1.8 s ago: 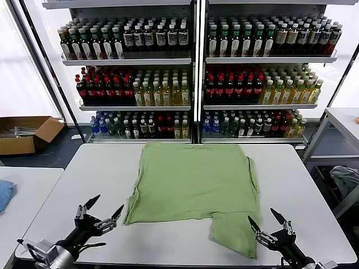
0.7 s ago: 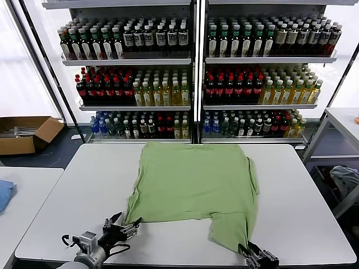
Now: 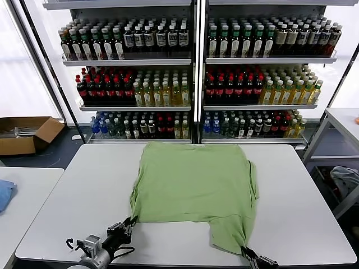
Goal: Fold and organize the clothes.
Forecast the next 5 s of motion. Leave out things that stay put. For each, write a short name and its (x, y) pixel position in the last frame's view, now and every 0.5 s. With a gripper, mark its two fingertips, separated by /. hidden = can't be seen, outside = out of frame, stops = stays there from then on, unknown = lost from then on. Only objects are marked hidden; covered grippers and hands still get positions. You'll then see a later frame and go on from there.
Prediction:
green polo shirt: (196, 188) (195, 191) (194, 193) (194, 190) (193, 184) (192, 178) (192, 178) (192, 178) (192, 189) (192, 200) (191, 205)
robot's left gripper: (136, 218)/(138, 219) (131, 218)/(133, 218) (132, 219)/(133, 220) (135, 194)/(136, 195) (136, 177)/(137, 178) (124, 178)/(137, 180) (125, 190)/(144, 193) (133, 196)/(141, 197) (132, 201)/(133, 201) (124, 221)/(125, 222) (113, 228)/(121, 231)
robot's right gripper: (243, 251)/(242, 252) (246, 250)/(245, 251) (251, 239)/(249, 240) (252, 200)/(250, 201) (243, 172)/(241, 172) (258, 174)/(244, 176) (259, 199)/(245, 202) (251, 206)/(249, 206) (252, 211)/(251, 212) (260, 234)/(258, 234) (270, 226)/(257, 229)

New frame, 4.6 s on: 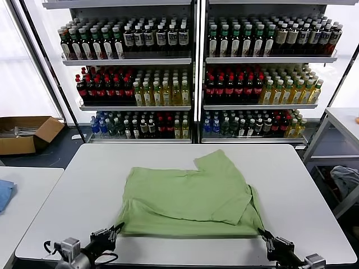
green polo shirt: (192, 202) (191, 205) (190, 209) (190, 210) (190, 210) (190, 210) (188, 209) (188, 207) (187, 212) (187, 221) (187, 222)
robot's left gripper: (122, 226)/(123, 227) (109, 223)/(120, 227) (106, 195)/(126, 203) (118, 175)/(135, 182) (119, 172)/(135, 177) (126, 175)/(137, 179) (132, 177)/(135, 178) (132, 168)/(133, 169) (128, 172)/(129, 172) (127, 202)/(128, 203) (107, 198)/(120, 204)
robot's right gripper: (260, 238)/(258, 239) (271, 217)/(256, 220) (257, 176)/(239, 181) (238, 161)/(223, 165) (230, 159)/(216, 163) (223, 163)/(216, 166) (220, 163)/(219, 164) (222, 158)/(221, 159) (235, 175)/(234, 175) (244, 210)/(241, 211) (280, 191)/(263, 194)

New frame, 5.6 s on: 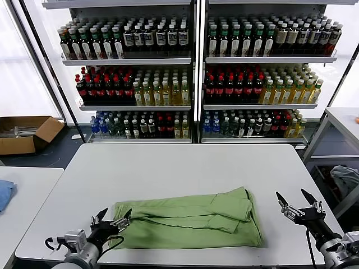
green polo shirt: (187, 222) (188, 222) (186, 222) (160, 219) (116, 212) (108, 209) (120, 213) (125, 214) stops
robot's left gripper: (109, 210)/(132, 210) (111, 223)/(133, 221) (119, 225)/(129, 225) (100, 214)/(101, 213) (38, 183)/(40, 183) (74, 171)/(76, 171) (119, 188)/(120, 188) (141, 205)/(152, 207) (121, 192)/(144, 195) (91, 190)/(114, 191) (87, 200)/(106, 199)
robot's right gripper: (300, 192)/(276, 194) (301, 191)/(277, 193) (301, 190)/(277, 192) (303, 188)/(279, 190) (301, 187)/(277, 189) (299, 188)/(275, 190) (293, 190)/(269, 192) (289, 191)/(265, 193) (284, 193)/(260, 195) (279, 196)/(256, 198) (276, 195)/(252, 198)

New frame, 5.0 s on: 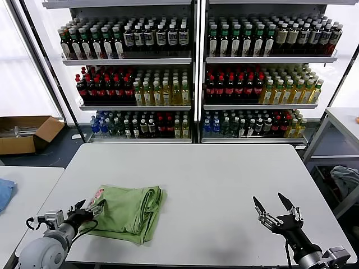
green polo shirt: (125, 214) (125, 214) (119, 212) (89, 206) (86, 203) (132, 206) (153, 204) (166, 203) (167, 203) (171, 204) (185, 206)
robot's left gripper: (87, 200)/(106, 199) (101, 206)/(107, 206) (99, 203)/(100, 203) (53, 190)/(55, 189) (74, 183)/(76, 183) (158, 195)/(159, 195) (187, 190)/(189, 190) (172, 182)/(184, 180) (143, 180)/(162, 176) (136, 179)/(155, 174) (127, 178)/(145, 171)
robot's right gripper: (276, 195)/(252, 198) (278, 194)/(254, 197) (278, 193)/(254, 196) (273, 191)/(249, 195) (271, 193)/(248, 197) (276, 194)/(252, 197) (274, 195)/(250, 199) (247, 199)/(226, 202) (211, 202)/(193, 206) (200, 204)/(193, 205) (220, 203)/(219, 204)

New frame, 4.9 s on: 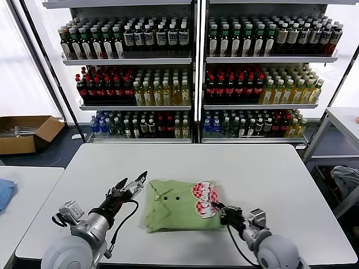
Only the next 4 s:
green polo shirt: (184, 206) (190, 206) (196, 206) (198, 206) stops
robot's left gripper: (129, 178)/(147, 172) (119, 178)/(137, 170) (115, 182)/(133, 175) (114, 185)/(132, 178) (104, 187)/(124, 181) (95, 186)/(115, 179) (80, 180)/(102, 177) (75, 179)/(98, 177) (72, 181)/(96, 182)
robot's right gripper: (213, 204)/(212, 204) (238, 195)/(230, 199) (228, 190)/(209, 198) (222, 190)/(202, 196) (207, 191)/(188, 199) (210, 185)/(191, 192) (245, 174)/(223, 179) (264, 179)/(241, 184) (278, 183)/(254, 188)

